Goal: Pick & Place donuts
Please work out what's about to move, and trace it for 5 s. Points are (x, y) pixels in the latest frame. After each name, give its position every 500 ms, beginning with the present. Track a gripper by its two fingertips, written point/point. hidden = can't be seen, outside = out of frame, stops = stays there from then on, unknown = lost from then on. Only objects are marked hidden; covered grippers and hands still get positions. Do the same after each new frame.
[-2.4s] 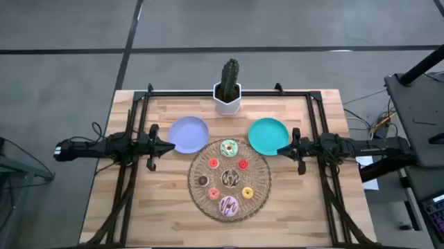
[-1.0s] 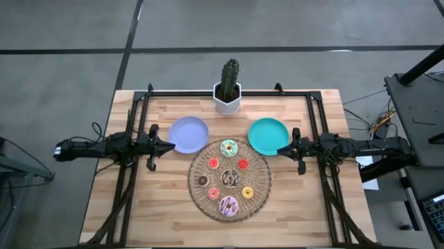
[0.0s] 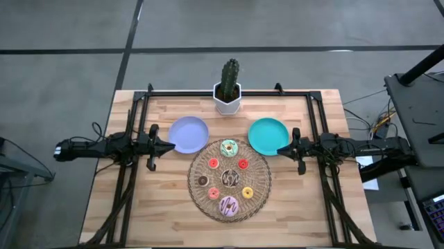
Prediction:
robot's right gripper: (277, 152)/(277, 151) (277, 152)/(277, 151) (277, 152)/(277, 151) (277, 152)/(277, 151) (281, 145)/(281, 144) (297, 133)/(297, 132) (306, 126)/(306, 125) (307, 118)/(307, 117) (286, 117)/(286, 116) (268, 118)/(268, 117) (253, 127)/(253, 126)

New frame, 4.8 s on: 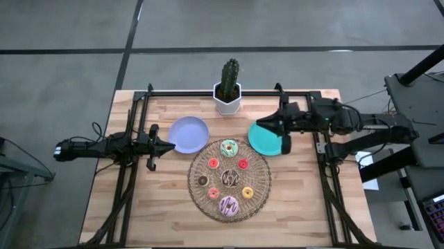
robot's right gripper: (257, 123)/(257, 122) (246, 129)/(246, 128) (244, 138)/(244, 137) (248, 143)/(247, 142) (241, 146)/(241, 145) (241, 153)/(241, 152) (246, 158)/(244, 152) (248, 167)/(244, 153) (246, 170)/(242, 156) (245, 172)/(241, 159) (245, 173)/(241, 160)

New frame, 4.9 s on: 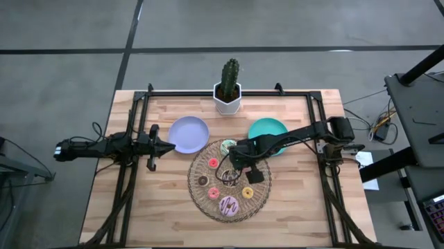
small red donut: hidden hidden (243, 164) (243, 164) (243, 164) (243, 163) (248, 154) (252, 146) (256, 137) (264, 124) (270, 122)
robot's right gripper: (246, 173)/(242, 160) (244, 171)/(241, 158) (244, 172)/(241, 159) (244, 171)/(241, 159) (244, 171)/(241, 159) (244, 169)/(242, 160) (243, 168)/(241, 159) (247, 156)/(246, 147) (255, 142)/(255, 135) (262, 131)/(264, 124) (268, 129)/(271, 123)

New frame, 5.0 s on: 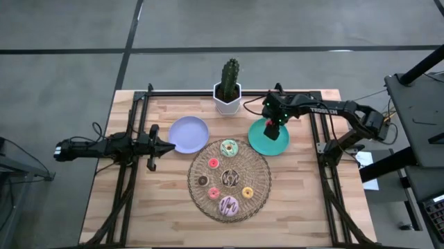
small red donut: (270, 122) (272, 123) (273, 124) (274, 124) (277, 126) (280, 132) (281, 134) (281, 136) stops
robot's right gripper: (268, 129)/(271, 123) (271, 130)/(274, 124) (271, 131)/(274, 125) (272, 131)/(275, 125) (275, 133)/(278, 127) (279, 139)/(283, 133) (279, 140)/(283, 133) (278, 142)/(281, 135) (279, 144)/(281, 137) (279, 143)/(282, 136) (277, 141)/(281, 131)

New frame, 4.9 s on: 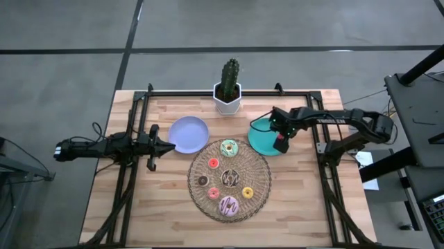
robot's right gripper: (278, 143)/(282, 133) (269, 137)/(273, 126) (261, 149)/(261, 136) (262, 171)/(259, 157) (264, 188)/(260, 173) (256, 199)/(250, 184) (253, 198)/(246, 184) (254, 198)/(246, 185) (252, 199)/(245, 185) stops

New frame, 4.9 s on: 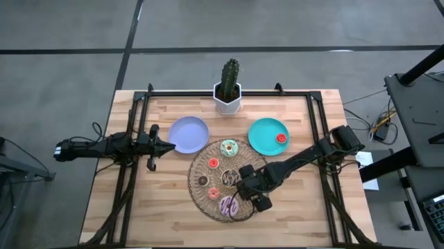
small yellow donut: hidden hidden hidden hidden hidden hidden (260, 141) (268, 141) stops
robot's right gripper: (250, 200)/(244, 186) (250, 199)/(245, 185) (251, 199)/(245, 185) (249, 197)/(245, 186) (246, 191)/(243, 181) (248, 165)/(247, 155) (255, 145)/(255, 136) (267, 148)/(269, 140) (270, 149)/(274, 141) stops

